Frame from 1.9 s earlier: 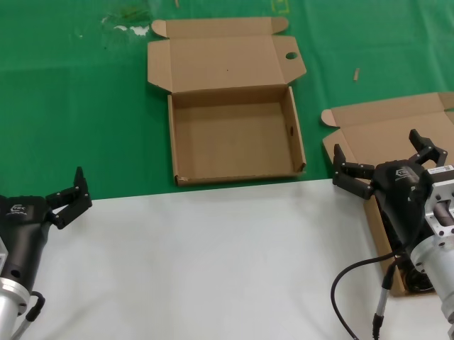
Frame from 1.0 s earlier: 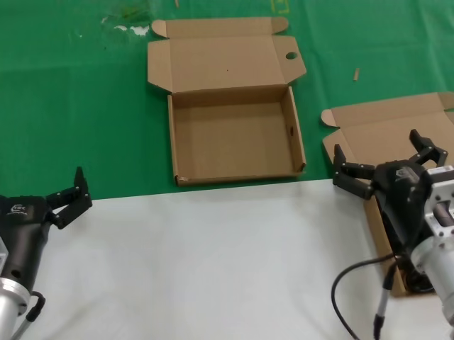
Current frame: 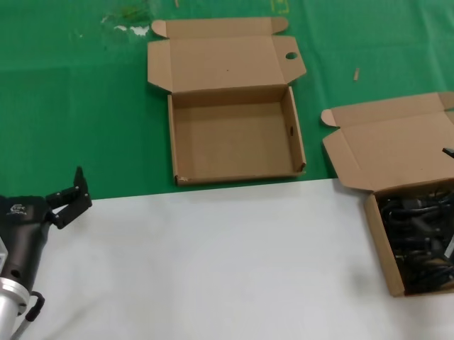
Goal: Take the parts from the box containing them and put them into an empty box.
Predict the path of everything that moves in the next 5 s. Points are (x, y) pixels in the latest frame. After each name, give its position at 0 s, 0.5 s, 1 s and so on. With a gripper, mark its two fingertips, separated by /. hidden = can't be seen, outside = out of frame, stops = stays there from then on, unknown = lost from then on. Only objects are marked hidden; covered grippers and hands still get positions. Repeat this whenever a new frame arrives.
bundled black power cable: (423, 211) (423, 211) (423, 211) (423, 211) (423, 210) (424, 204) (424, 193) (424, 185) (366, 142) (260, 112) (250, 114)
robot's right gripper: (414, 222)/(446, 155) outside (453, 219)/outside outside (436, 217)/(446, 159) (433, 205)/(440, 161) (433, 193)/(436, 172) (434, 182)/(436, 171) (365, 144)/(368, 133) (263, 112)/(265, 102) (253, 115)/(254, 104)

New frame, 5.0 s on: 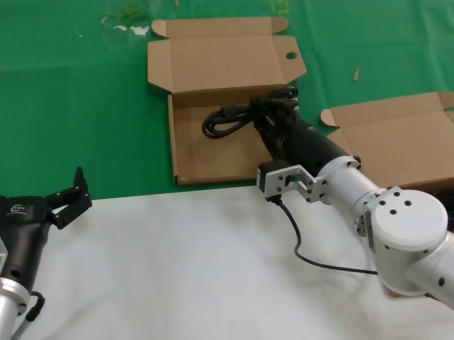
bundled black power cable: (250, 114) (235, 130) stops
robot's right gripper: (253, 115)/(254, 104) (253, 119)/(254, 100) (255, 132)/(258, 91) (257, 140)/(260, 86) (258, 145)/(263, 83) (254, 146)/(263, 83) (245, 146)/(274, 83) (250, 142)/(299, 87) (271, 140)/(334, 98) (307, 142)/(378, 117) (338, 148)/(411, 135)

